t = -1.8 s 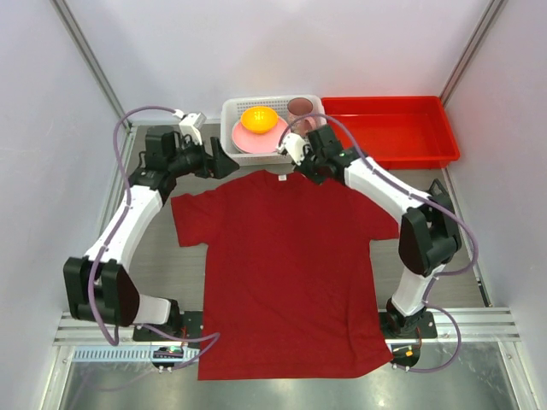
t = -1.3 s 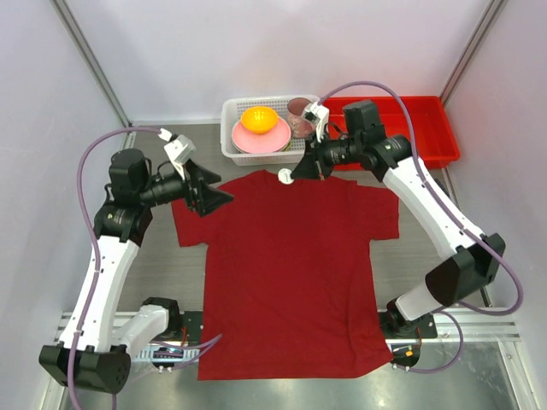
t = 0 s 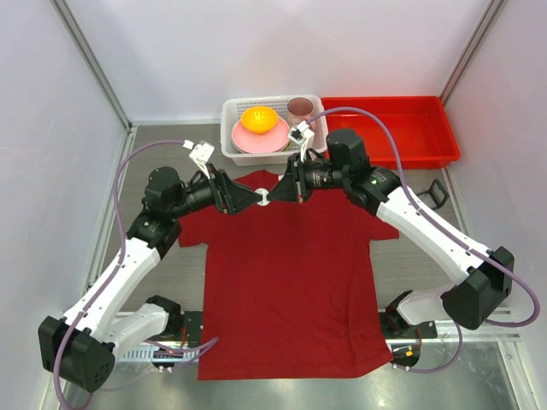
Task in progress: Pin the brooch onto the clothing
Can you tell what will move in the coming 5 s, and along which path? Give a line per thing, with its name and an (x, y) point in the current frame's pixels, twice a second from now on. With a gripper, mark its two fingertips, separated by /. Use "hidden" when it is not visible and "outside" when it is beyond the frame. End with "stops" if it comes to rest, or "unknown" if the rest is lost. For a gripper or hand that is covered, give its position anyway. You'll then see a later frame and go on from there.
robot's left gripper: (251, 189)/(262, 195) (254, 190)/(263, 195) (257, 193)/(262, 195) (255, 192)/(258, 193) (253, 193)/(264, 196) (257, 193)/(265, 196) (261, 194)/(264, 194) (262, 194)/(265, 194) (261, 193)/(265, 193) (239, 185)/(245, 191) (249, 191)/(253, 200)

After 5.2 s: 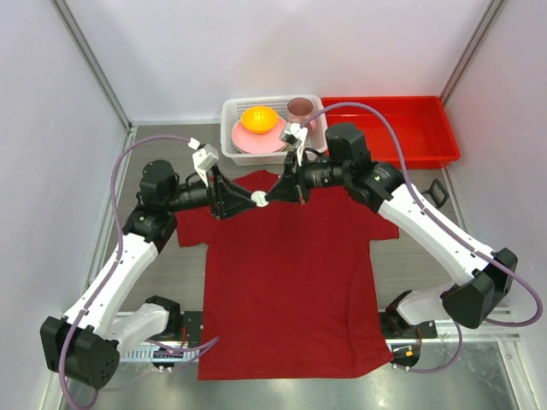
round white brooch: (260, 198) (256, 199) (251, 191) (247, 185) (245, 184) (245, 182) (245, 185) (251, 189) (250, 189) (254, 195) (251, 209)
robot's left gripper: (253, 195)/(256, 203) (257, 201)/(259, 205) (253, 196)/(254, 196) (247, 189)/(248, 189) (247, 190)/(248, 190) (247, 187)/(247, 187) (247, 189)/(248, 190) (252, 193)/(253, 193) (253, 193)/(254, 194) (236, 186)/(245, 201) (242, 202)/(246, 211)
robot's right gripper: (266, 196)/(266, 196) (261, 197)/(261, 197) (259, 196)/(264, 185) (251, 194)/(257, 181) (246, 183)/(247, 182) (254, 184)/(254, 184) (264, 178)/(269, 171) (263, 191)/(265, 174) (257, 189)/(257, 189) (261, 195)/(261, 195) (258, 209)/(258, 209)

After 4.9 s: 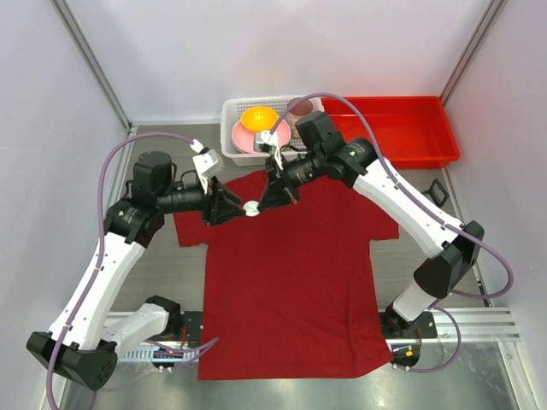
round white brooch: (251, 208) (250, 210) (245, 210) (240, 209) (227, 207) (210, 207) (210, 215) (212, 217) (214, 219) stops
robot's left gripper: (242, 202)/(246, 211) (244, 207)/(247, 214) (246, 212)/(248, 218) (248, 216)/(248, 216) (227, 201)/(227, 201) (211, 213)/(211, 213) (210, 218)/(210, 218) (213, 222)/(213, 222) stops
robot's right gripper: (258, 207)/(258, 207) (256, 210)/(256, 210) (256, 215)/(256, 215) (253, 214)/(254, 202) (267, 181)/(284, 159) (248, 199)/(268, 186) (245, 202)/(258, 199) (234, 210)/(244, 208) (238, 203)/(247, 201) (243, 206)/(246, 205) (244, 205)/(244, 205)

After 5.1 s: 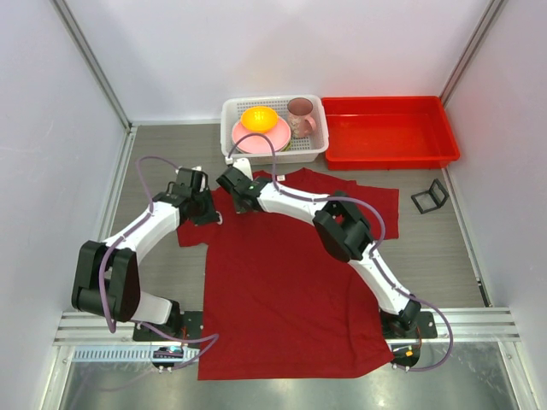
round white brooch: (218, 218) (228, 212) (232, 208) stops
robot's left gripper: (218, 219)/(218, 219) (228, 213)/(228, 213) (231, 209)/(231, 209) stops

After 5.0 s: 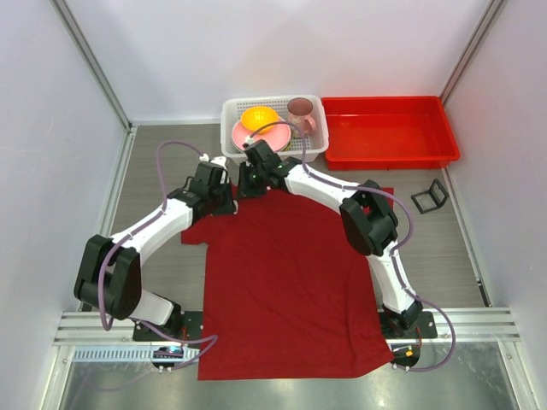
round white brooch: (234, 207) (240, 203) (245, 198) (254, 207) (261, 212) stops
red T-shirt: (289, 273) (289, 275) (290, 277) (294, 281) stops
robot's left gripper: (235, 208)/(235, 208) (238, 204)/(238, 204) (244, 199)/(244, 199) (254, 208)/(254, 208) (259, 212)/(259, 212) (261, 213)/(261, 214) (255, 214)/(257, 222) (256, 210)/(257, 215) (257, 212)/(257, 212) stops
robot's right gripper: (237, 197)/(239, 198) (240, 190)/(252, 190) (264, 200)/(273, 195) (269, 207)/(272, 192) (266, 220)/(265, 206) (267, 217)/(267, 217) (263, 213)/(263, 213) (263, 214)/(263, 214) (263, 216)/(263, 211) (261, 217)/(261, 211) (264, 222)/(263, 214)

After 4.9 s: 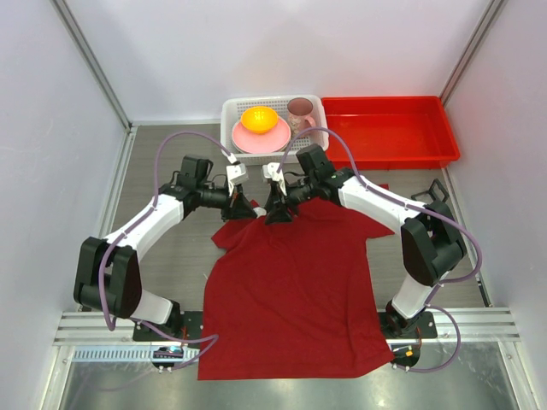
robot's right gripper: (264, 223)/(263, 213) (262, 218)/(262, 214) (261, 218)/(261, 216) (260, 217)/(260, 216) (257, 216)/(257, 215) (253, 215)/(254, 214) (253, 215)/(253, 215) (254, 219)/(254, 218) (259, 219)/(260, 212) (262, 220)/(262, 212) (258, 216)/(258, 214)

